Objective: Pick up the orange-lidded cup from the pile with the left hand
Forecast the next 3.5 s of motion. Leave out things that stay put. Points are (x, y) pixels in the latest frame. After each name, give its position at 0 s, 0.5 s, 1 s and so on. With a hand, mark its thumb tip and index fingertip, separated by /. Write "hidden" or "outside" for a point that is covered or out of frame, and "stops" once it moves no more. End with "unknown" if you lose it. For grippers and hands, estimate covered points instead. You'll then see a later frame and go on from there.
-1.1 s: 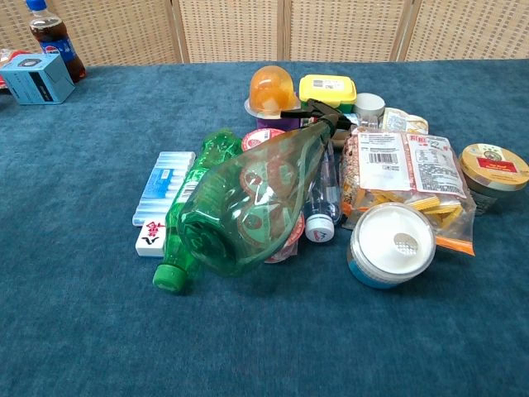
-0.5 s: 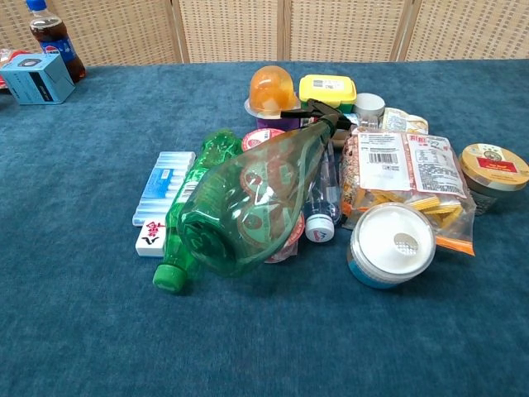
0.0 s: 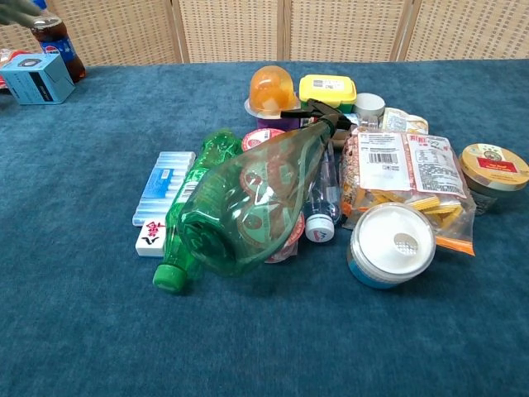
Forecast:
orange jelly cup: (272, 93) (272, 93) (272, 93) (272, 93) (270, 93) (260, 86) (227, 44) (198, 1)
left robot hand: (0, 91)/(41, 12) (124, 108)/(158, 27) (195, 103)/(220, 31) (244, 112)/(261, 46) (270, 110)/(281, 63) (269, 96)/(276, 64) (256, 82)/(260, 50) outside

